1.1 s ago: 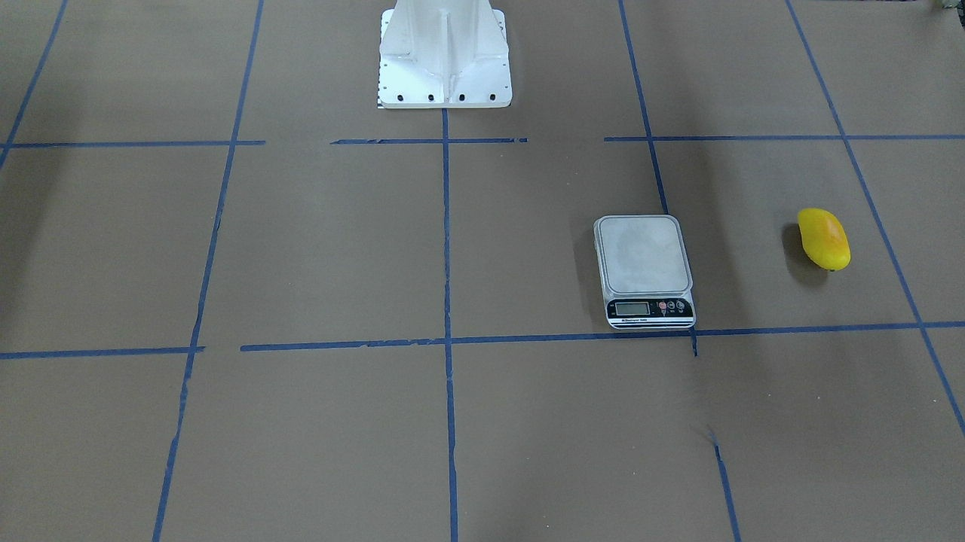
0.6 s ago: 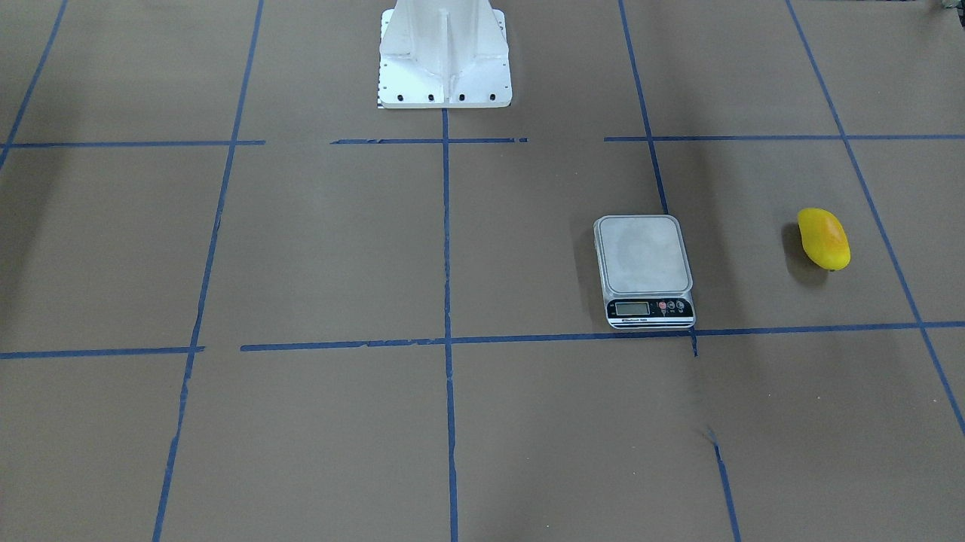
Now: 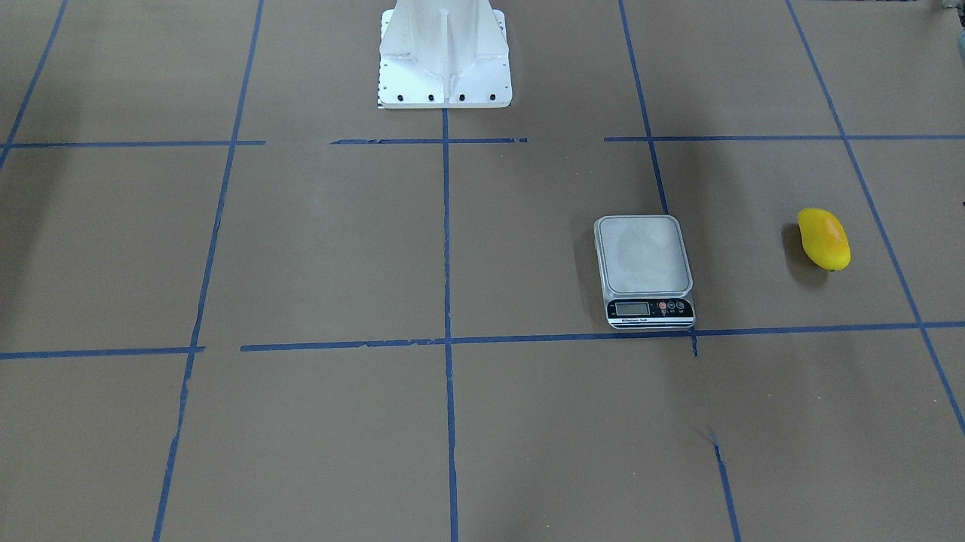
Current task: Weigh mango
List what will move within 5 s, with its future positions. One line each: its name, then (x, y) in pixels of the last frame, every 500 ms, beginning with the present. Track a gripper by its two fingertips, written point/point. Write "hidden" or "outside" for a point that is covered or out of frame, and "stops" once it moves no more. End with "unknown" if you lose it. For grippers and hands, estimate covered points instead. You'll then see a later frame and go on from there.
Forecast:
yellow mango: (823, 239) (823, 239) (823, 239) (823, 239) (823, 239) (820, 234) (814, 223) (794, 216) (762, 224) (724, 239) (687, 254)
robot's left gripper: outside (915, 224)/(866, 229) (870, 235)/(824, 241) (858, 238)/(813, 242) (852, 237)/(807, 241) (844, 238)/(801, 240) (829, 231)/(799, 231) (799, 213)/(766, 213) (727, 236)/(693, 239) (681, 249)/(649, 253) (684, 257)/(652, 260)

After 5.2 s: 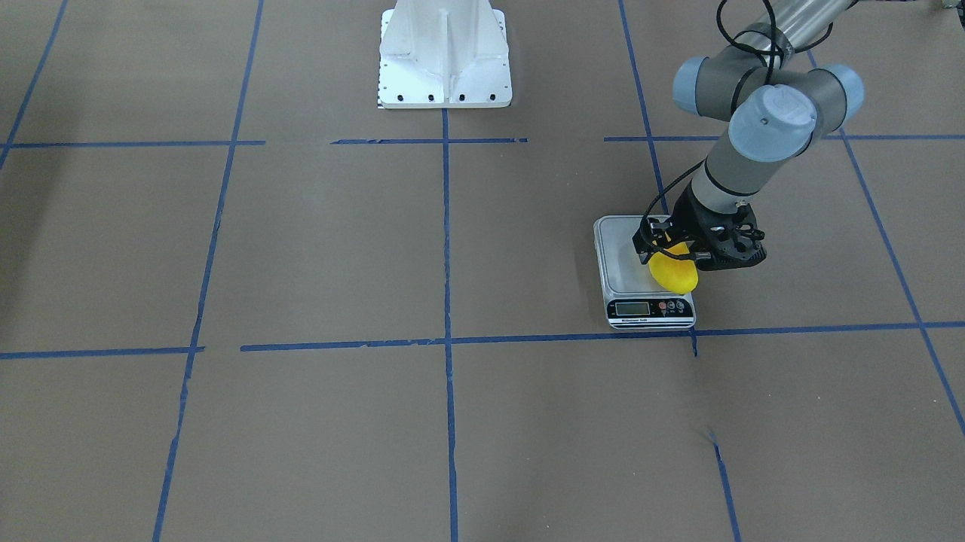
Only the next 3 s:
robot's left gripper: (688, 255)/(647, 259) (755, 250)/(700, 253) (941, 238)/(878, 234) outside outside outside outside

